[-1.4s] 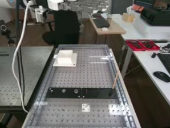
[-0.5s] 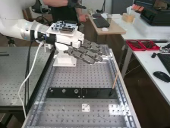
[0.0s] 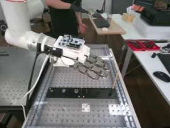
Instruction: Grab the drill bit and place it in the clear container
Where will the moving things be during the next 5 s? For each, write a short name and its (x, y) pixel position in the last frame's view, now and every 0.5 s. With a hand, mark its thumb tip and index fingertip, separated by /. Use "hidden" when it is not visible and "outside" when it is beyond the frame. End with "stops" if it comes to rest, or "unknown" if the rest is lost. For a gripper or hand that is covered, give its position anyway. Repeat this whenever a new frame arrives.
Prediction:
five-fingered robot hand: (93, 59)/(108, 65) (95, 66)/(109, 71) (97, 73)/(109, 77) (99, 79)/(109, 82) (101, 82)/(109, 85) (101, 85)/(108, 87) (100, 88)/(107, 88) (100, 89)/(105, 89) (100, 89)/(105, 89) (100, 89)/(103, 89) (99, 88)/(102, 88)
human hand in black glove on the left: (83, 10)/(89, 13) (85, 13)/(90, 15) (86, 15)/(91, 17) (87, 18)/(92, 19) (87, 20)/(93, 22) (88, 22)/(93, 23) (87, 23)/(92, 24) (87, 24)/(91, 25) (87, 25)/(90, 26) (87, 25)/(90, 26) (87, 25)/(88, 25)
bare human hand on the right: (87, 27)/(84, 33) (84, 28)/(82, 34) (82, 29)/(80, 35) (80, 30)/(78, 36) (80, 30)/(78, 36) stops

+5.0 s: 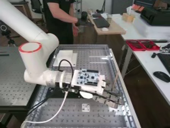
thin dark drill bit: hidden hidden hidden hidden hidden hidden (99, 57) (95, 40) (95, 42) (99, 54) (99, 57)
five-fingered robot hand: (99, 88)/(102, 88) (99, 89)/(101, 88) (99, 89)/(101, 88) (99, 88)/(101, 88) (101, 86)/(103, 86) (102, 76)/(104, 76) (97, 55)/(100, 55) (94, 39)/(96, 38) (94, 40)/(96, 39) (98, 52)/(100, 52) (98, 54)/(103, 54)
human hand in black glove on the left: (87, 25)/(88, 25) (87, 25)/(89, 25) (87, 25)/(89, 26) (87, 25)/(89, 25) (88, 23)/(90, 23) (88, 15)/(90, 15) (87, 7)/(89, 7) (87, 6)/(89, 6) (88, 10)/(90, 10) (91, 15)/(92, 15) (91, 16)/(94, 16)
bare human hand on the right: (79, 30)/(76, 36) (79, 30)/(76, 36) (79, 30)/(76, 36) (79, 30)/(77, 36) (79, 30)/(77, 36) (80, 30)/(78, 36) outside outside outside (82, 27)/(80, 33) (82, 26)/(80, 33)

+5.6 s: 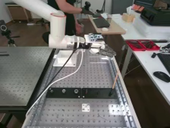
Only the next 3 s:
five-fingered robot hand: (96, 53)/(107, 53) (95, 43)/(110, 42) (91, 33)/(107, 33) (88, 31)/(103, 32) (87, 29)/(102, 29) (86, 26)/(101, 27) (85, 24)/(101, 25)
human hand in black glove on the left: (89, 13)/(94, 14) (86, 6)/(92, 8) (83, 3)/(89, 4) (82, 2)/(87, 3) (81, 0)/(87, 2) (81, 0)/(86, 1) outside
bare human hand on the right: (82, 26)/(80, 33) (95, 19)/(97, 22) (99, 19)/(102, 22) (99, 19)/(102, 22) (99, 18)/(102, 22) (96, 16)/(98, 19) (86, 5)/(85, 10)

